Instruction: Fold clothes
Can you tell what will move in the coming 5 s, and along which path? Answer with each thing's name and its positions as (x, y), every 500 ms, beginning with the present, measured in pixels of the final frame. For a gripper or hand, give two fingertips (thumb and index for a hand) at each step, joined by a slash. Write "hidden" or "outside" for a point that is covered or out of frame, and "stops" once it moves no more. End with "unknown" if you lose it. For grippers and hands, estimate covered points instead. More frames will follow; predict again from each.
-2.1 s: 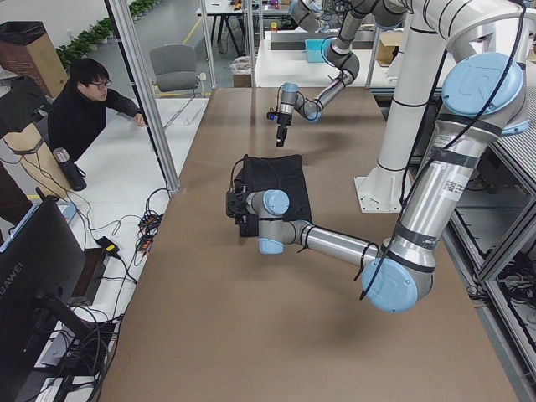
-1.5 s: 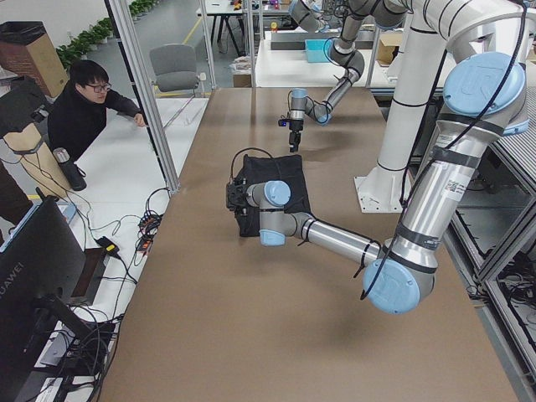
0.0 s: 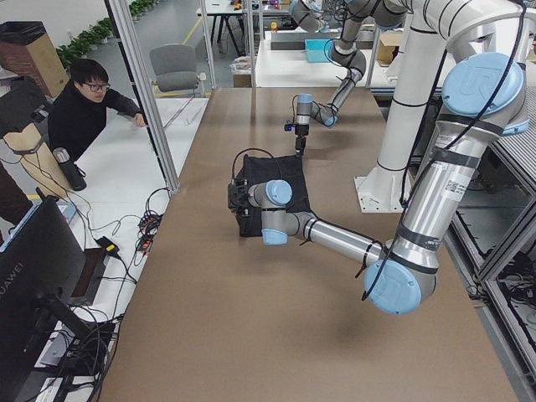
black shirt: (273, 194) (273, 194) (273, 194) (282, 195) (293, 196) stops
left gripper: (241, 219)/(241, 213) (241, 219)/(241, 212) (240, 218)/(240, 211) (239, 219)/(239, 213) (238, 221)/(238, 214) (237, 224)/(237, 217) (239, 228)/(239, 221) (266, 244)/(266, 236) (277, 249)/(276, 241) (286, 253)/(284, 245) (295, 257)/(291, 248)
right gripper: (300, 157)/(298, 155) (300, 155)/(299, 154) (300, 153)/(299, 153) (319, 156)/(318, 155) (341, 158)/(339, 157) (336, 157)/(334, 156) (329, 156)/(327, 154) (301, 146)/(300, 144) (296, 143)/(294, 141) (293, 142)/(291, 140) (290, 140)/(288, 138)
hand on the right: (136, 121)/(140, 126) (136, 121)/(140, 126) (136, 121)/(140, 126) (128, 120)/(132, 126) (119, 119)/(123, 126) (121, 119)/(124, 126) (123, 120)/(126, 126) (124, 120)/(126, 126) (124, 122)/(126, 129) (125, 125)/(125, 131) (125, 128)/(125, 134)

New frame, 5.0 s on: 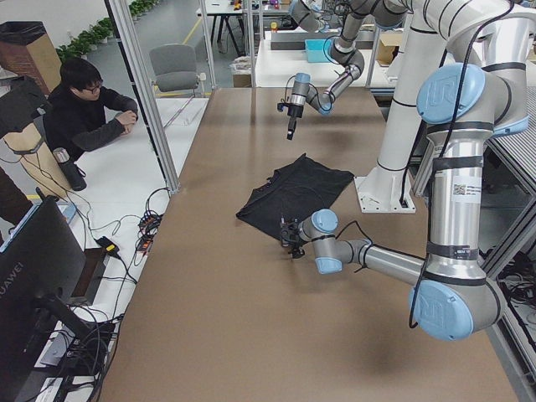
black shirt: (295, 196) (295, 196) (295, 196) (294, 195) (292, 194) (284, 193) (277, 193) (271, 193) (265, 193) stops
left gripper: (295, 257)/(291, 248) (297, 257)/(293, 248) (297, 252)/(295, 247) (294, 244)/(292, 240) (286, 235)/(285, 232) (261, 224)/(259, 221) (241, 216)/(239, 214) (225, 212)/(224, 209) (210, 207)/(209, 205) (206, 206)/(210, 204) (205, 208)/(215, 204)
right gripper: (290, 140)/(288, 138) (290, 140)/(288, 138) (290, 140)/(288, 138) (290, 140)/(288, 138) (290, 140)/(288, 138) (289, 140)/(287, 138) (289, 140)/(287, 138) (288, 140)/(287, 138) (288, 140)/(286, 138) (288, 144)/(285, 141) (284, 151)/(281, 145)

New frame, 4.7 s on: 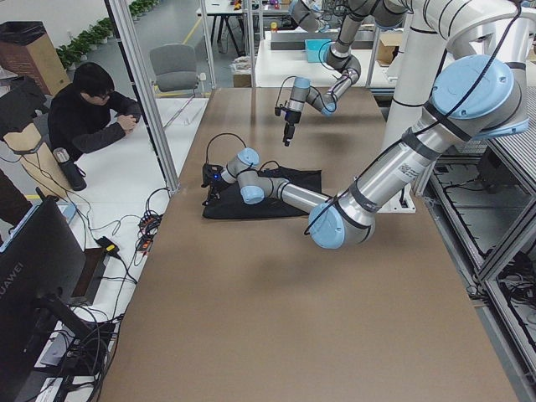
left gripper: (204, 205)/(212, 203) (207, 210)/(217, 205) (209, 213)/(220, 207) (209, 214)/(220, 208) stops
right gripper: (287, 147)/(284, 142) (281, 155)/(278, 148) (274, 163)/(270, 154) (266, 171)/(261, 162) (261, 177)/(255, 168) (261, 180)/(255, 172) (261, 182)/(256, 173) (261, 181)/(256, 173) (261, 180)/(256, 172) (260, 177)/(256, 170) (258, 173)/(254, 167)

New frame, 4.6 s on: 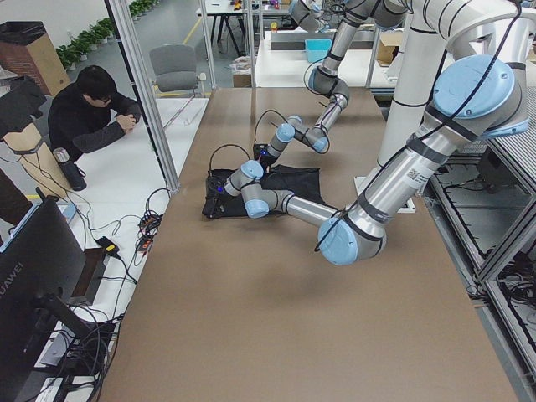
left gripper: (210, 216)/(223, 210) (211, 216)/(223, 210) (211, 215)/(224, 210) (213, 214)/(225, 208) (214, 212)/(227, 206) (214, 211)/(226, 206) (207, 213)/(218, 210) (200, 215)/(210, 215) (196, 216)/(205, 218) stops
right gripper: (260, 176)/(255, 169) (258, 172)/(253, 166) (256, 169)/(251, 162) (255, 165)/(250, 158) (254, 161)/(249, 154) (252, 159)/(248, 152) (247, 162)/(243, 156) (242, 165)/(239, 160) (240, 167)/(236, 162) (240, 167)/(237, 163) (245, 167)/(243, 163)

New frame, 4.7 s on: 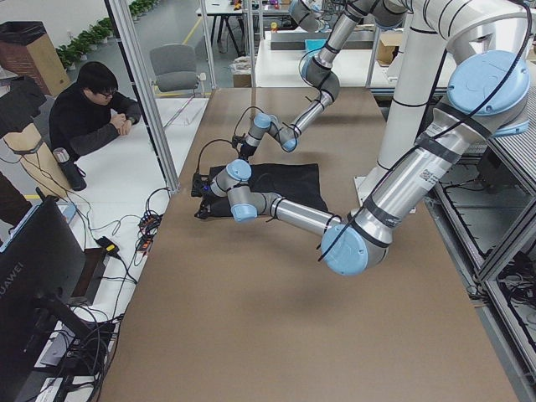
right gripper: (240, 167)/(237, 163) (251, 166)/(248, 163) (262, 166)/(259, 163) (272, 166)/(270, 162) (279, 165)/(277, 162) (287, 165)/(284, 162) (295, 165)/(293, 162) (305, 166)/(303, 162) (309, 169)/(308, 166) (313, 172)/(312, 170) (312, 175)/(310, 172)

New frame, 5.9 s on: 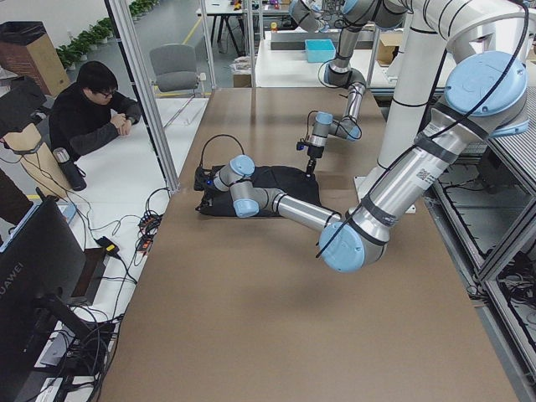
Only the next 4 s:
black shirt: (262, 192) (262, 191) (261, 191) (261, 191) (261, 191) (261, 191) (265, 189) (268, 187) (275, 185)
left gripper: (196, 209)/(206, 211) (237, 207)/(243, 205) (276, 206)/(278, 200) (291, 211)/(292, 205) (307, 216)/(305, 210) (322, 221)/(319, 214) (322, 210)/(320, 205) (322, 199)/(320, 196) (323, 191)/(322, 189)
right gripper: (308, 178)/(307, 176) (308, 172)/(307, 169) (308, 166)/(306, 163) (308, 166)/(306, 164) (307, 166)/(305, 164) (307, 167)/(305, 165) (311, 163)/(310, 161) (316, 160)/(314, 158) (325, 157)/(323, 155)

